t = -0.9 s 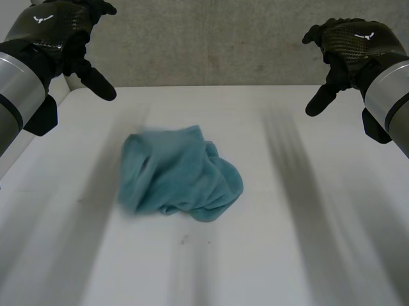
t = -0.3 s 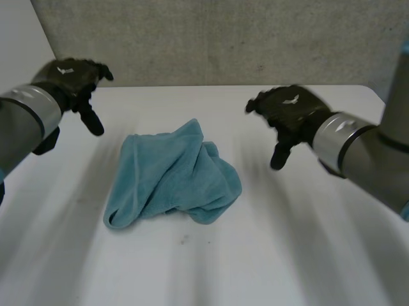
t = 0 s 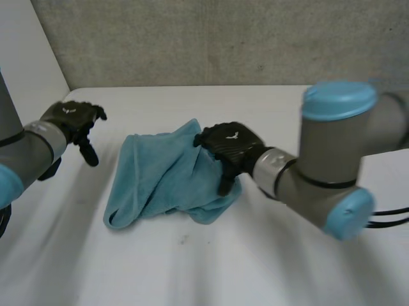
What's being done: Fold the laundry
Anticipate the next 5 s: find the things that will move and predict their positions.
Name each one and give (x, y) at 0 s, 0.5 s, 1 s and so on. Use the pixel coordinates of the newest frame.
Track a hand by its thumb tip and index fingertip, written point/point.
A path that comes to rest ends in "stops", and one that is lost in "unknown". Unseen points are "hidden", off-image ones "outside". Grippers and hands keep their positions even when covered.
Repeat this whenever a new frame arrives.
teal towel: (173, 176) (190, 173) (234, 215) (234, 215) (219, 196) (189, 186) (177, 183) (176, 184) (176, 184) (176, 183) (159, 142)
left hand: (94, 163)/(105, 118) (79, 178)/(89, 131) (114, 171)/(131, 121) (162, 170)/(184, 136) (145, 146)/(155, 127) (117, 213)/(131, 166) (111, 212)/(125, 171) (110, 198)/(123, 171) (109, 201)/(123, 173) (108, 187)/(118, 173) outside
right hand: (222, 193)/(196, 145) (242, 188)/(225, 172) (273, 191)/(241, 144) (238, 226)/(203, 193) (252, 159)/(237, 141) (297, 200)/(274, 175) (309, 213)/(284, 179) (305, 219)/(280, 179) (304, 223)/(279, 181) (306, 212)/(283, 170) (287, 198)/(272, 158)

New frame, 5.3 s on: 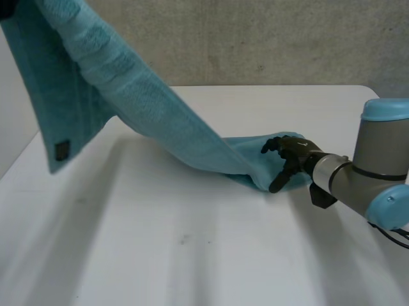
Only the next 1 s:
teal towel: (147, 112) (182, 144) (216, 177)
right hand: (273, 189)/(263, 152) (305, 187)/(293, 161) (337, 185)/(323, 170)

